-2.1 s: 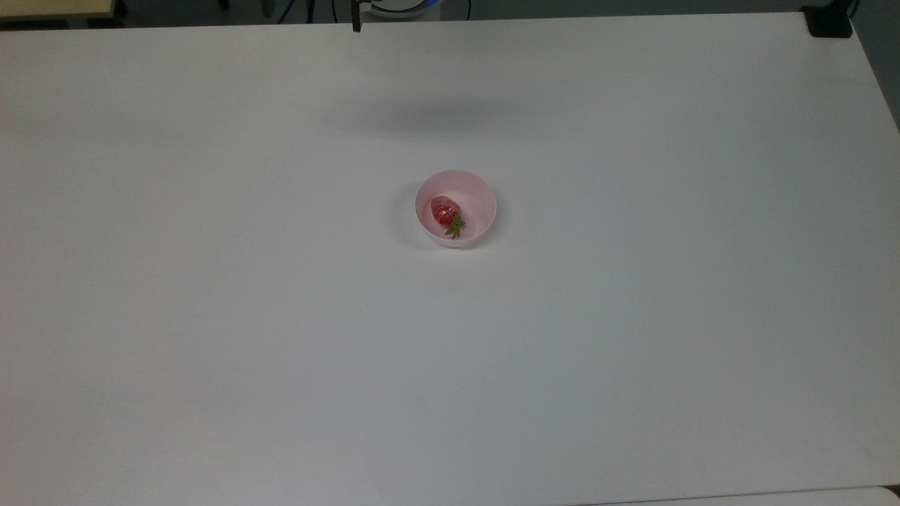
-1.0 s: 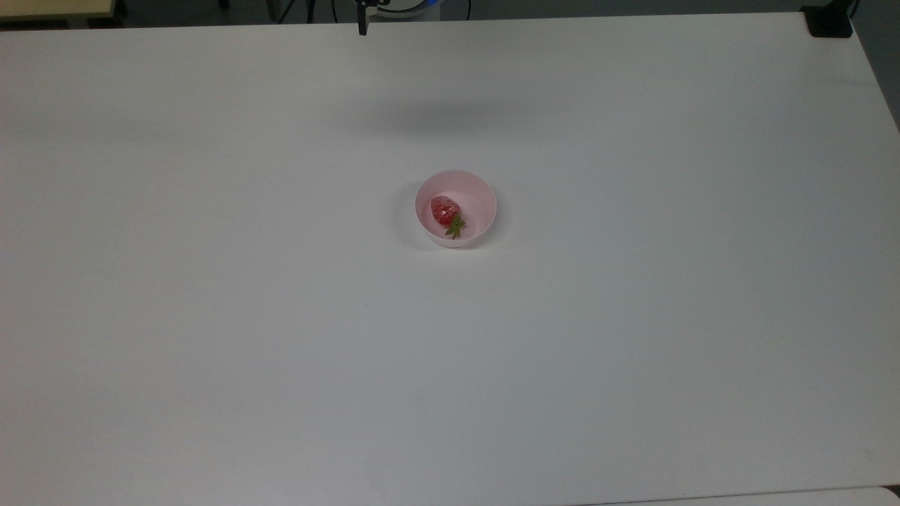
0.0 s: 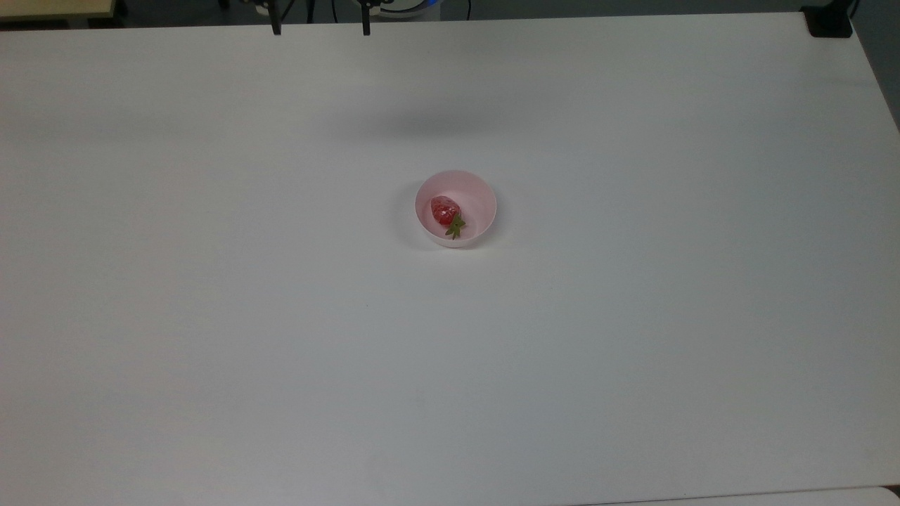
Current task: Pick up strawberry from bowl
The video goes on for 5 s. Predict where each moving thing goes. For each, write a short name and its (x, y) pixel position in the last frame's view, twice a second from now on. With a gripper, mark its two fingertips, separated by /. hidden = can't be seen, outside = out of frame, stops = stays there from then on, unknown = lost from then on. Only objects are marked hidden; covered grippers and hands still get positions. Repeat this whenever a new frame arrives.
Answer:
gripper: (282, 34)/(361, 35) (350, 100)/(422, 101) (421, 164)/(483, 168) (440, 214)/(483, 217) (438, 218)/(483, 222) (437, 223)/(480, 226) (443, 227)/(475, 228) (439, 225)/(475, 228) (441, 213)/(486, 216) (454, 210)/(474, 211) (455, 208)/(470, 209)

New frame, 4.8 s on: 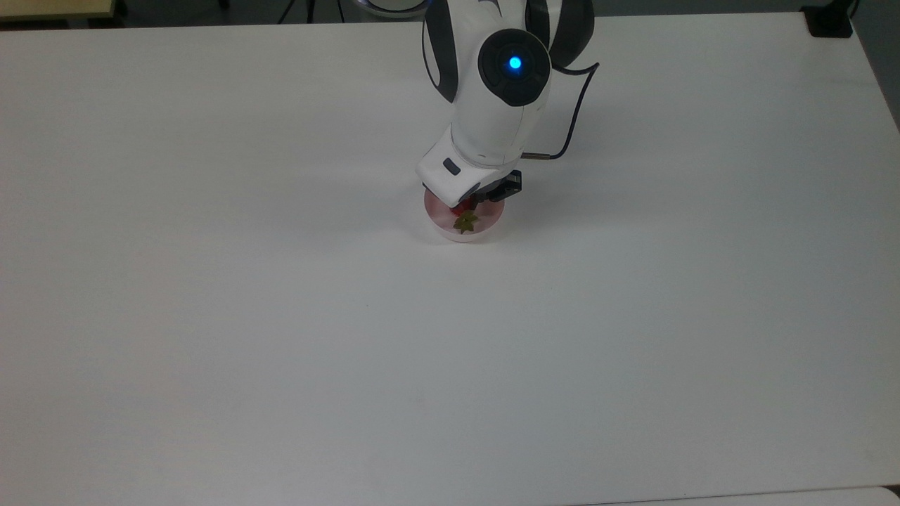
red strawberry: (463, 209) (461, 209) (469, 205) (467, 207) (468, 207) (464, 208) (466, 208) (477, 203) (479, 192) (471, 188) (443, 175)
gripper: (456, 209)/(471, 209) (455, 207)/(467, 208) (442, 200)/(482, 202) (439, 205)/(485, 208) (448, 219)/(482, 221) (452, 220)/(474, 222) (452, 219)/(472, 221) (444, 204)/(492, 207) (457, 203)/(488, 205) (449, 202)/(474, 204) (427, 185)/(454, 188)

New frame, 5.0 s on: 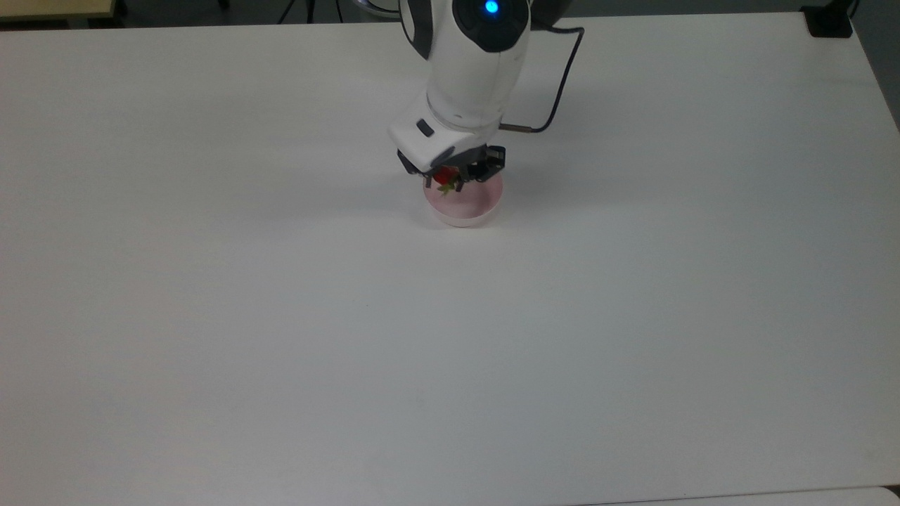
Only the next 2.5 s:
red strawberry: (446, 176) (355, 149) (286, 161) (293, 184) stops
gripper: (428, 186)/(455, 189) (337, 159)/(363, 162) (279, 176)/(303, 176) (284, 201)/(313, 200) (249, 161)/(312, 174) (261, 27)/(335, 39)

